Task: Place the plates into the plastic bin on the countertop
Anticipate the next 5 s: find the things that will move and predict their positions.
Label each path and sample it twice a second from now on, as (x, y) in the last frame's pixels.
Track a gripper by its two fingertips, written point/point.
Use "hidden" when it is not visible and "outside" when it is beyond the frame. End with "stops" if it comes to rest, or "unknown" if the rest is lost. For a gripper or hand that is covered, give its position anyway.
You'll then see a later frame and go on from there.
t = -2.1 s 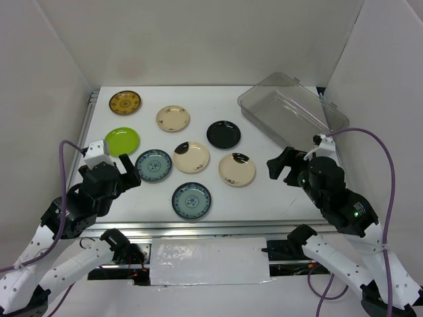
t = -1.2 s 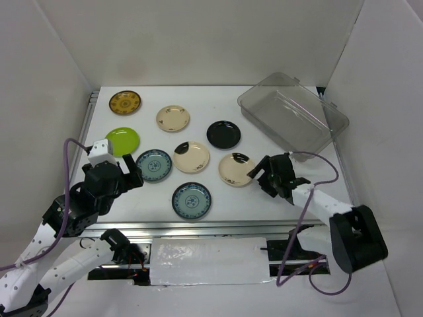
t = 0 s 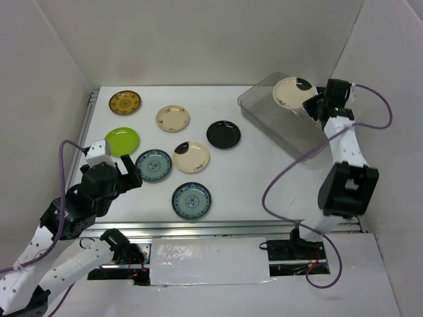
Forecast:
cream plate with black patch: (293, 93) (287, 108) (284, 117) stops
black plate: (223, 135) (223, 135) (223, 135) (223, 134) (221, 133) (219, 132) (218, 129) (221, 121) (273, 94) (283, 115) (283, 118)
robot's right gripper: (304, 105)/(304, 105) (293, 109)/(299, 120) (249, 103)/(265, 117) (233, 141)/(245, 154) (234, 137)/(236, 140) (230, 134)/(236, 141) (232, 138)/(232, 138) (233, 127)/(233, 127) (289, 105)/(289, 105) (295, 119)/(297, 125) (263, 102)/(278, 117)

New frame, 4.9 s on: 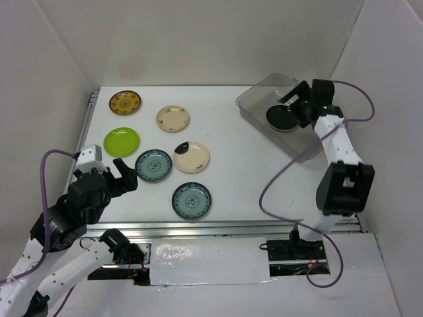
blue patterned plate: (192, 201) (192, 201) (194, 194) (221, 158) (287, 104) (283, 117) stops
cream plate with black patch: (191, 157) (191, 157) (191, 157) (191, 157) (191, 157) (191, 157) (191, 157) (193, 155) (199, 148) (263, 95) (280, 113)
robot's left gripper: (111, 175)/(136, 170) (114, 175)/(138, 170) (113, 175)/(138, 170) (112, 175)/(137, 170) (112, 175)/(137, 170) (115, 174)/(139, 169) (127, 177)/(149, 166) (128, 181)/(147, 169) (125, 181)/(144, 169) (131, 191)/(148, 177) (132, 191)/(147, 176)
robot's right gripper: (279, 101)/(292, 118) (207, 183)/(222, 185) (203, 194)/(203, 194) (240, 144)/(240, 144) (300, 112)/(300, 112) (291, 100)/(302, 118) (214, 141)/(229, 149) (201, 150)/(208, 154) (212, 154)/(212, 154) (298, 104)/(298, 104) (290, 112)/(301, 128)

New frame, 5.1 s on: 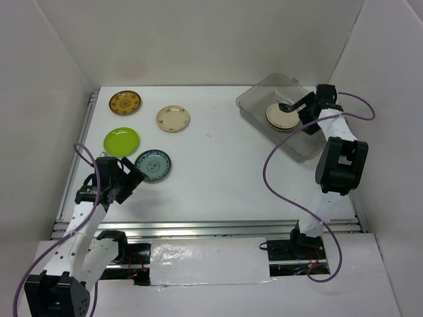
blue patterned plate: (153, 165) (154, 165) (155, 165) (178, 170) (218, 152) (270, 113) (286, 111) (284, 116) stops
lime green plate: (122, 142) (122, 142) (122, 142) (122, 142) (122, 142) (122, 142) (122, 142) (122, 142) (122, 141) (143, 149) (179, 165)
robot's left gripper: (131, 192)/(145, 176) (134, 192)/(144, 177) (143, 176)/(143, 176) (168, 169)/(168, 169) (164, 176)/(180, 167) (121, 163)/(137, 147) (106, 160)/(120, 142) (106, 171)/(115, 152) (110, 163)/(115, 148) (116, 152)/(116, 152) (168, 167)/(168, 167)
robot's right gripper: (291, 112)/(302, 128) (242, 124)/(256, 133) (220, 146)/(234, 151) (203, 161)/(220, 163) (213, 157)/(213, 157) (302, 101)/(302, 101) (294, 107)/(303, 123) (277, 113)/(290, 128) (234, 149)/(248, 156) (234, 152)/(249, 157) (205, 153)/(219, 154)

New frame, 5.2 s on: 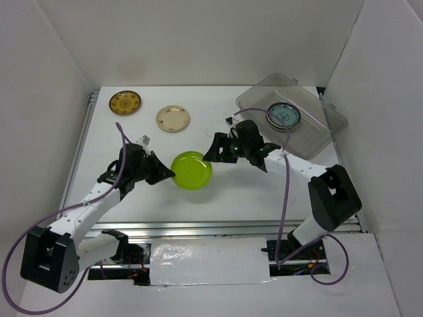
lime green plate: (192, 170) (201, 162) (254, 131) (284, 114) stops
beige floral plate: (172, 118) (172, 118) (172, 118) (172, 118) (172, 118) (174, 123) (202, 149) (207, 164) (259, 127) (287, 109) (284, 114)
robot's left gripper: (173, 173)/(173, 173) (159, 165)/(175, 155) (147, 169)/(166, 159) (140, 154)/(157, 142) (149, 133)/(160, 121) (160, 123)/(160, 123) (184, 148)/(184, 148) (190, 159)/(190, 159) (168, 155)/(185, 147) (157, 157)/(176, 149) (128, 152)/(142, 137)
robot's right gripper: (203, 158)/(215, 159) (218, 154)/(218, 154) (297, 111)/(297, 111) (292, 104)/(303, 121) (262, 139)/(275, 154) (249, 143)/(260, 153) (223, 136)/(237, 142) (220, 157)/(220, 157) (289, 121)/(289, 121) (294, 113)/(301, 126) (281, 120)/(294, 137)

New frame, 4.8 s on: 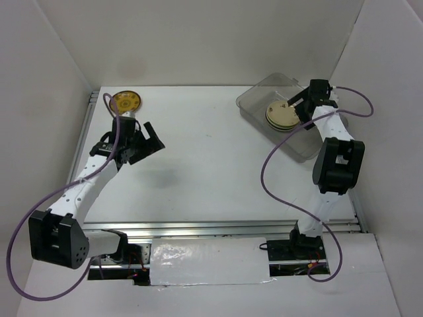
yellow patterned plate: (125, 102) (125, 102) (126, 104) (127, 108) (175, 137) (217, 146) (250, 128) (266, 120) (282, 113) stops
robot's left gripper: (144, 156)/(163, 146) (121, 148)/(128, 131) (115, 116)/(118, 102) (118, 117)/(118, 117) (169, 146)/(169, 146) (176, 160)/(187, 155) (138, 161)/(158, 153) (141, 174)/(162, 170) (143, 177)/(165, 174) (109, 152)/(136, 146) (83, 180)/(109, 168)
robot's right gripper: (291, 107)/(303, 124) (239, 148)/(253, 157) (230, 160)/(243, 163) (232, 158)/(245, 160) (210, 142)/(226, 144) (216, 155)/(216, 155) (290, 125)/(290, 125) (302, 109)/(302, 110) (286, 104)/(298, 121) (261, 125)/(285, 131) (290, 173)/(315, 176)

